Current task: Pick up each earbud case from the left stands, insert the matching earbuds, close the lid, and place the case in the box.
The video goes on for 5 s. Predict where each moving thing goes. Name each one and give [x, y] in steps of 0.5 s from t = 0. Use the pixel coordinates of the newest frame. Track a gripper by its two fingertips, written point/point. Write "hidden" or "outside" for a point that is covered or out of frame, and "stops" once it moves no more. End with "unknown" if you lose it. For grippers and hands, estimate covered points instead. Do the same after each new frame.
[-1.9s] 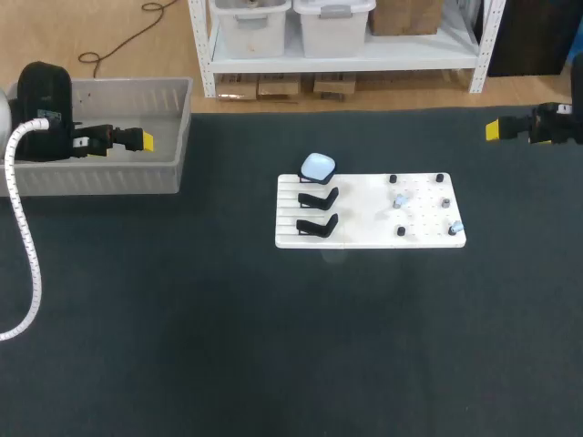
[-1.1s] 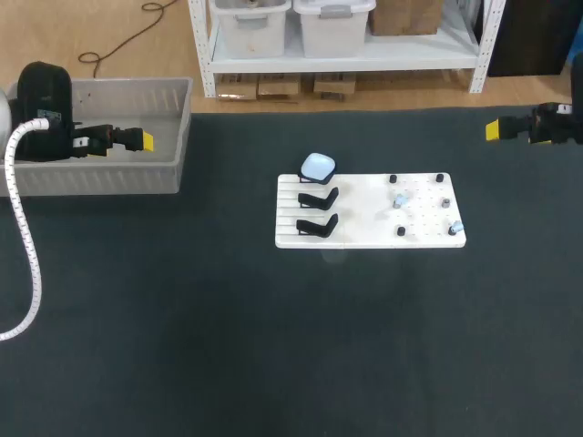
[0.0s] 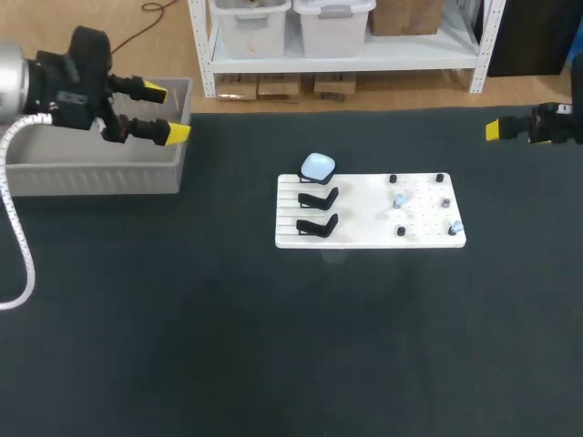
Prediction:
robot's left gripper: [166, 98]/[185, 131] [207, 114]/[211, 152] [234, 124]/[231, 162] [262, 140]/[255, 176] [284, 148]/[279, 183] [296, 153]/[292, 187] [305, 153]/[303, 179] [309, 155]/[308, 177] [314, 157]/[313, 176] stops

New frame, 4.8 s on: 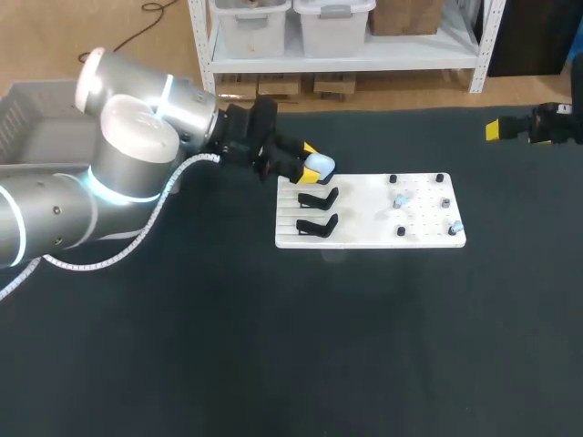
light blue earbud case: [318, 167] [318, 166] [316, 159] [310, 148] [303, 138] [296, 128] [298, 135] [299, 141] stops
robot's left gripper: [318, 160]/[317, 176] [317, 160]/[317, 176] [317, 164]/[317, 173] [310, 139]/[309, 148] [303, 122]/[301, 133] [296, 124]/[295, 135] [298, 133]/[298, 144] [299, 141]/[300, 151] stops
robot's right gripper: [490, 135]/[530, 138] [490, 135]/[530, 138] [490, 135]/[530, 138] [490, 135]/[530, 138] [490, 135]/[530, 138] [490, 135]/[530, 138] [467, 134]/[506, 131] [418, 138]/[455, 127] [372, 155]/[409, 140] [337, 160]/[376, 143] [307, 159]/[347, 142]

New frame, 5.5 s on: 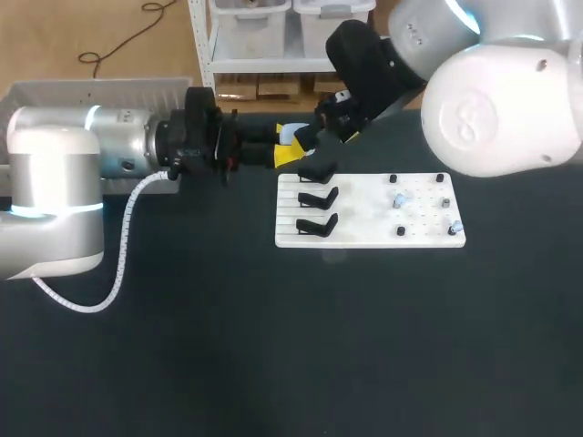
robot's right gripper: [299, 154]/[340, 139] [301, 151]/[343, 137] [303, 148]/[344, 136] [304, 140]/[346, 127] [311, 111]/[354, 93] [371, 123]/[417, 95] [431, 189]/[479, 156] [442, 219]/[481, 195] [444, 232]/[475, 211] [451, 239]/[472, 225] [452, 232]/[470, 221]

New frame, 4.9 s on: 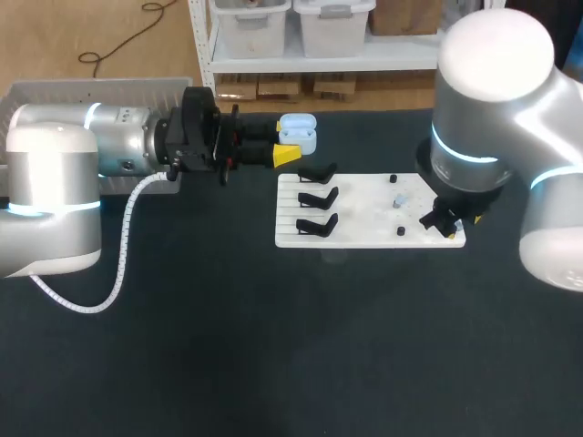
light blue earbud case: [298, 135] [298, 135] [298, 135] [298, 135] [298, 135] [298, 135] [299, 137] [302, 150] [306, 163] [310, 168] [312, 169]
light blue earbud: [456, 228] [456, 228] [456, 228] [457, 228] [457, 222] [447, 194] [416, 169] [404, 160] [391, 152] [381, 149] [379, 149]
robot's left gripper: [301, 136]/[300, 148] [301, 136]/[300, 148] [301, 136]/[300, 148] [301, 136]/[300, 148] [301, 136]/[300, 148] [301, 136]/[300, 148] [301, 136]/[300, 148] [303, 144]/[302, 156] [308, 164]/[307, 177] [314, 171]/[313, 182] [314, 170]/[314, 182]
robot's right gripper: [452, 233]/[470, 221] [454, 232]/[468, 223] [454, 233]/[469, 224] [454, 233]/[466, 226] [455, 231]/[464, 226] [445, 200]/[456, 196] [416, 175]/[427, 171] [401, 161]/[413, 158] [388, 156]/[401, 155] [377, 152]/[389, 152] [376, 153]/[389, 153]

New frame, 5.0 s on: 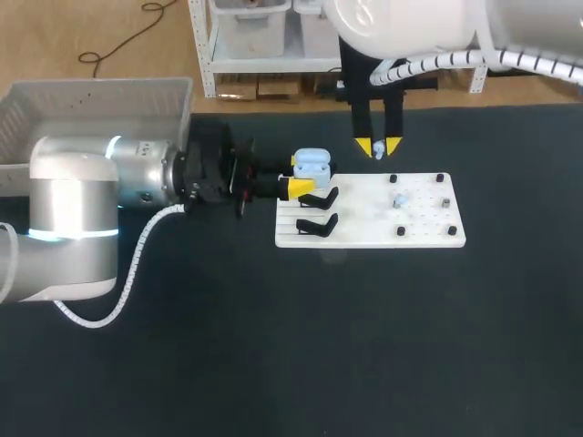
light blue earbud: [379, 149] [358, 154] [338, 158] [330, 157] [327, 157] [326, 158] [325, 159] [325, 159] [324, 161] stops
robot's right gripper: [376, 153]/[389, 153] [356, 150]/[368, 151] [334, 161]/[346, 162] [329, 159]/[340, 160] [326, 159]/[337, 159] [325, 160]/[336, 161] [322, 156]/[333, 157] [322, 161]/[333, 161] [323, 165]/[334, 166] stops

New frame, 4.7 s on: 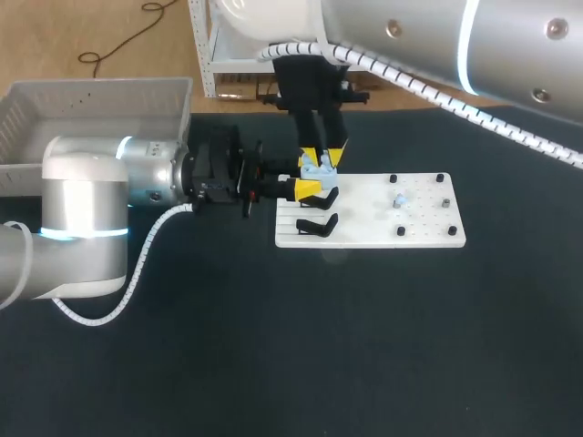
robot's right gripper: [325, 165]/[335, 166] [327, 168]/[337, 168] [306, 155]/[343, 157] [342, 155]/[367, 155] [392, 166]/[418, 168] [400, 179]/[424, 184] [396, 196]/[420, 199] [391, 197]/[416, 201] [392, 199]/[414, 202] [395, 201]/[413, 204] [396, 203]/[410, 206]

